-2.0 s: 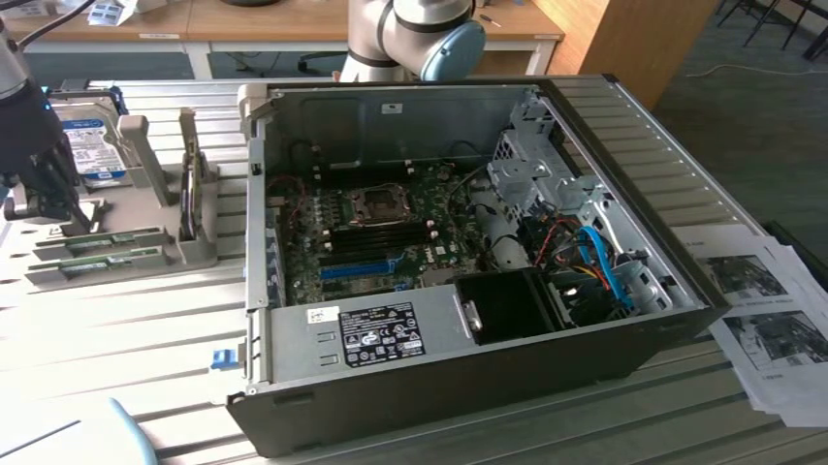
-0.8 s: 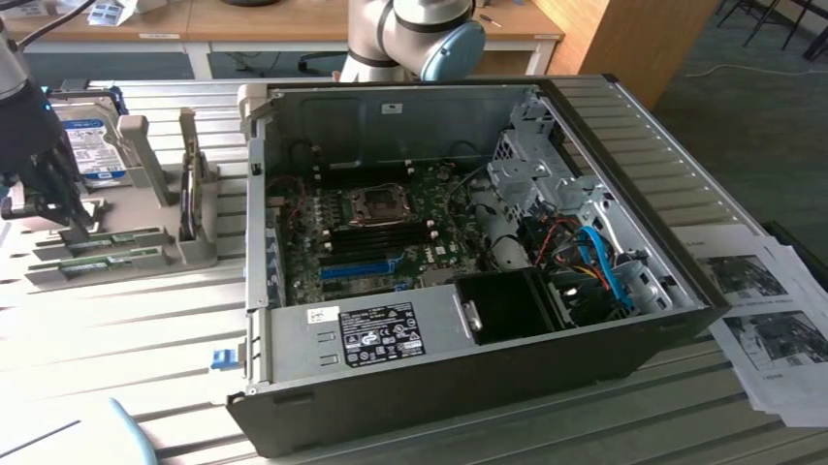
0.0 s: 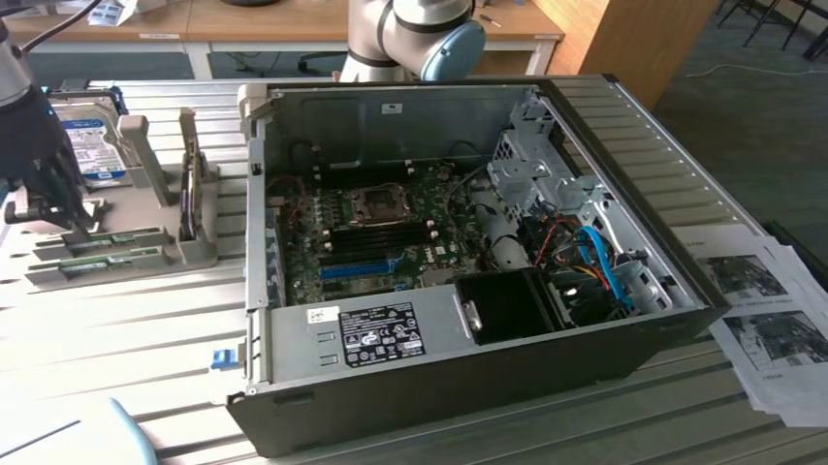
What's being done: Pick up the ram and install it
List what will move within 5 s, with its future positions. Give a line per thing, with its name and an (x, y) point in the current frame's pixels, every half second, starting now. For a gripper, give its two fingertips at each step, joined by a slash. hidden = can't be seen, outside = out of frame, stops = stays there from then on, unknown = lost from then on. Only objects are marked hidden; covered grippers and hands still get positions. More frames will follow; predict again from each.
black robot gripper: (76, 243)/(85, 229) (78, 246)/(87, 231) (79, 248)/(88, 233) (80, 249)/(89, 235) (82, 251)/(91, 237) (83, 253)/(93, 238) (85, 254)/(94, 240) (86, 255)/(94, 241) stops

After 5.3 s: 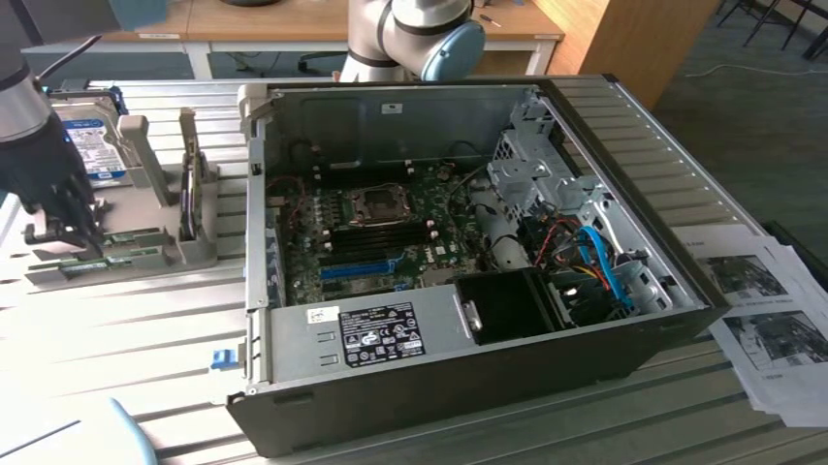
black robot gripper: (91, 260)/(98, 245) (91, 261)/(99, 247) (92, 262)/(100, 248) (93, 263)/(101, 249) (96, 263)/(104, 249) (99, 263)/(107, 248) (103, 262)/(111, 247) stops

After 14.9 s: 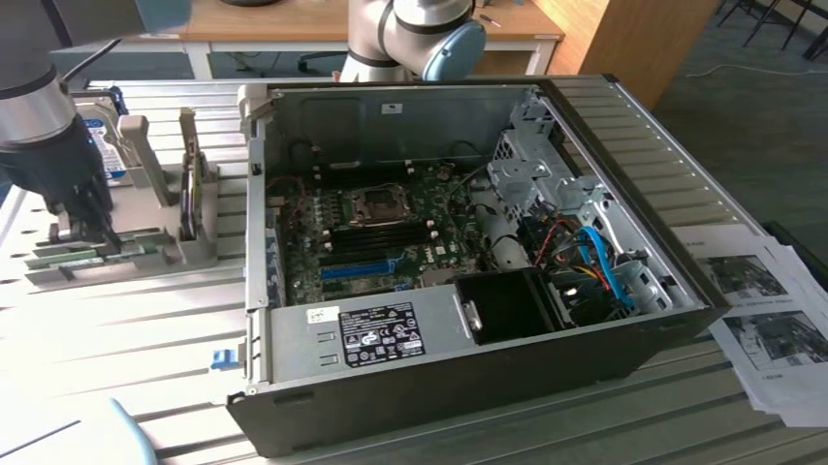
green RAM stick: (91, 257) (86, 252) (83, 248) (81, 245) (79, 242) (75, 239) (71, 234) (67, 230) (63, 226) (60, 220) (56, 215)
black robot gripper: (107, 254)/(111, 249) (103, 248)/(107, 243) (100, 244)/(104, 239) (98, 241)/(102, 236) (95, 239)/(99, 233) (92, 236)/(96, 231) (89, 231)/(93, 226) (85, 227)/(89, 222) (82, 222)/(86, 217) (78, 216)/(81, 211) (75, 211)/(79, 206)

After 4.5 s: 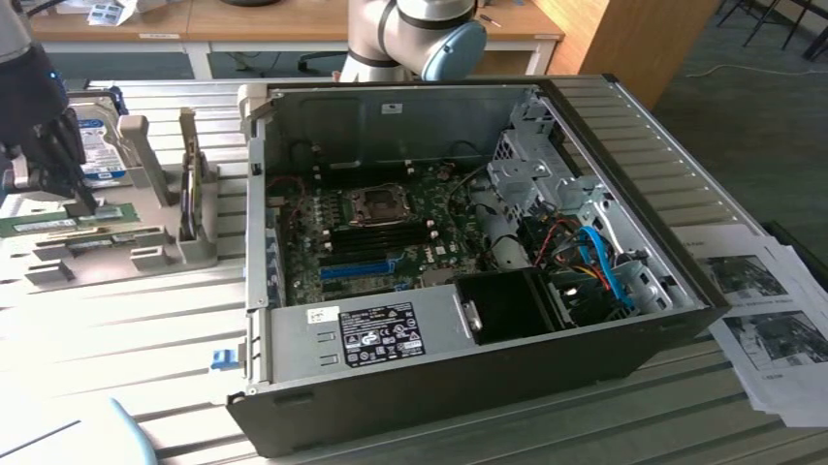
green RAM stick: (60, 220) (56, 215) (52, 210) (48, 205) (43, 199) (40, 194) (36, 188) (32, 182) (27, 176) (23, 170) (18, 164)
black robot gripper: (78, 216)/(81, 211) (75, 211)/(79, 206) (71, 206)/(75, 201) (67, 200)/(71, 195) (63, 195)/(67, 190) (59, 190)/(63, 185) (55, 184)/(59, 179) (51, 178)/(55, 173) (47, 173)/(51, 167) (43, 167)/(47, 161) (38, 160)/(42, 155)

